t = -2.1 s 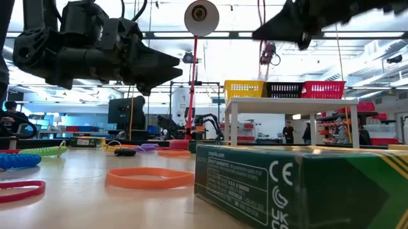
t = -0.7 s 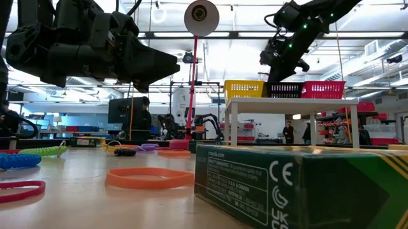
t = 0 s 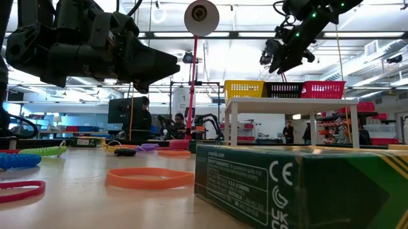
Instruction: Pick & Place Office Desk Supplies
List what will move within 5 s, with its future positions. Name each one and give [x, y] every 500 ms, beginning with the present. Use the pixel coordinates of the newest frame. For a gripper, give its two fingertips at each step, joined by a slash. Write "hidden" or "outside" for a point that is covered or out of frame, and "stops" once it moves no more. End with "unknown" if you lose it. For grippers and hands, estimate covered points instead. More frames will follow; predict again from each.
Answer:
robot's left gripper: [180, 69]/[177, 61] [180, 69]/[177, 61] [180, 69]/[178, 62] [180, 69]/[177, 61] [184, 64]/[181, 54] [201, 74]/[199, 69] [190, 78]/[190, 77] [157, 98]/[157, 96] [144, 116]/[142, 112] [134, 129]/[129, 124] [126, 119]/[120, 113]
robot's right gripper: [269, 72]/[277, 73] [264, 70]/[275, 72] [265, 61]/[269, 62] [260, 50]/[260, 50] [270, 47]/[270, 47] [292, 57]/[292, 57] [296, 56]/[296, 57] [297, 58]/[296, 59] stops

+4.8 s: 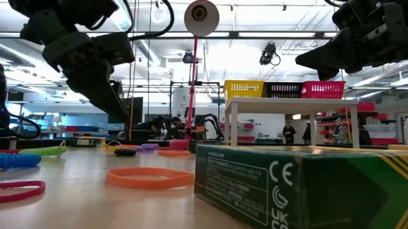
black coil keychain: [122, 151] [122, 151] [122, 151] [124, 148] [147, 135] [172, 117] [206, 98] [231, 96] [226, 97] [220, 97] [208, 99]
robot's left gripper: [127, 120]/[121, 115] [127, 128]/[122, 126] [121, 143]/[115, 142] [111, 144]/[111, 144] [134, 115]/[134, 115] [152, 100]/[151, 100] [185, 97]/[185, 96] [211, 86]/[211, 86] [217, 93]/[217, 93] [202, 89]/[202, 89] [201, 89]/[201, 89]
robot's right gripper: [297, 59]/[297, 60] [297, 60]/[297, 61] [297, 61]/[297, 62] [297, 61]/[297, 62] [297, 62]/[297, 62] [297, 62]/[297, 62] [297, 62]/[296, 63] [296, 53]/[295, 54] [280, 62]/[280, 62] [257, 78]/[257, 79] [226, 83]/[231, 81]

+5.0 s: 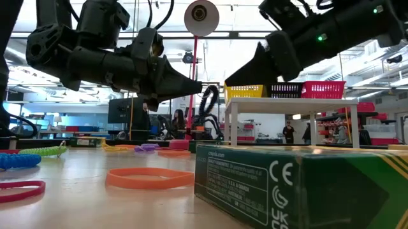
black coil keychain: [208, 99] [208, 95] [208, 97] [214, 99] [216, 100] [237, 91] [271, 53] [293, 41] [305, 57] [313, 75] [314, 88]
robot's left gripper: [201, 89]/[201, 89] [202, 84]/[202, 84] [202, 84]/[203, 82] [203, 82]/[203, 82] [203, 79]/[203, 78] [186, 76]/[186, 68] [175, 84]/[176, 79] [175, 87]/[176, 82] stops
robot's right gripper: [226, 83]/[231, 81] [218, 88]/[220, 88] [218, 88]/[219, 88] [219, 96]/[221, 94] [213, 93]/[213, 93] [234, 99]/[234, 99] [272, 42]/[272, 43] [291, 17]/[291, 18] [297, 47]/[298, 47] [310, 72]/[311, 72] [311, 84]/[315, 84]

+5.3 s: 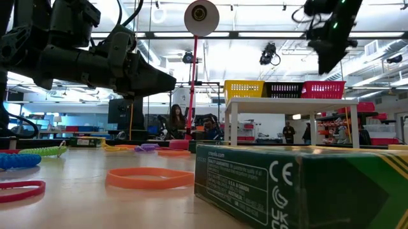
yellow and green Crayola crayon box: [400, 152] [400, 152] [400, 152] [400, 152] [400, 152] [400, 152] [400, 152] [400, 152] [396, 148] [363, 133] [323, 114]
robot's left gripper: [174, 87]/[176, 82] [174, 87]/[176, 82] [174, 88]/[176, 83] [174, 88]/[176, 83] [174, 88]/[176, 83] [174, 91]/[175, 86] [174, 92]/[175, 88] [174, 93]/[175, 89] stops
robot's right gripper: [320, 74]/[325, 73] [355, 78]/[355, 78] [391, 106]/[385, 107] [394, 111]/[380, 113] outside/[395, 131] outside outside/[400, 146] outside outside [378, 104]/[377, 104] [326, 93]/[326, 93]

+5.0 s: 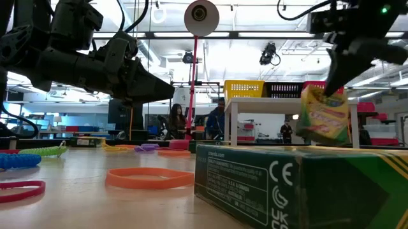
yellow and green Crayola crayon box: [323, 114] [293, 122] [284, 126] [284, 125] [291, 136] [300, 149] [303, 150] [304, 142] [301, 98] [291, 85] [286, 106]
robot's left gripper: [173, 96]/[174, 91] [180, 101]/[182, 95] [187, 100]/[189, 95] [187, 100]/[189, 94] [188, 98]/[190, 93] [188, 100]/[188, 95] stops
robot's right gripper: [326, 93]/[326, 93] [297, 103]/[297, 103] [289, 104]/[289, 103] [290, 105]/[285, 97] [294, 77]/[286, 74] [344, 143]/[318, 122] [324, 153]/[315, 141] [313, 118]/[312, 117] [301, 58]/[301, 58] [289, 45]/[289, 46] [287, 66]/[286, 66]

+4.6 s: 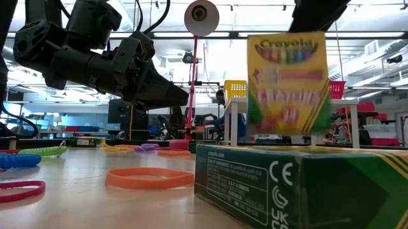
yellow and green Crayola crayon box: [289, 83] [285, 111] [284, 113] [283, 114] [280, 116] [276, 118] [266, 123] [246, 120] [231, 114] [223, 111] [219, 115]
robot's right gripper: [288, 47]/[288, 47] [288, 65]/[287, 66] [287, 63]/[287, 64] [287, 63]/[287, 64] [281, 69]/[281, 70] [278, 71]/[277, 71] [269, 77]/[269, 77] [247, 64]/[247, 65] [244, 78]/[244, 78] [233, 67]/[234, 68] [227, 77]/[228, 78]

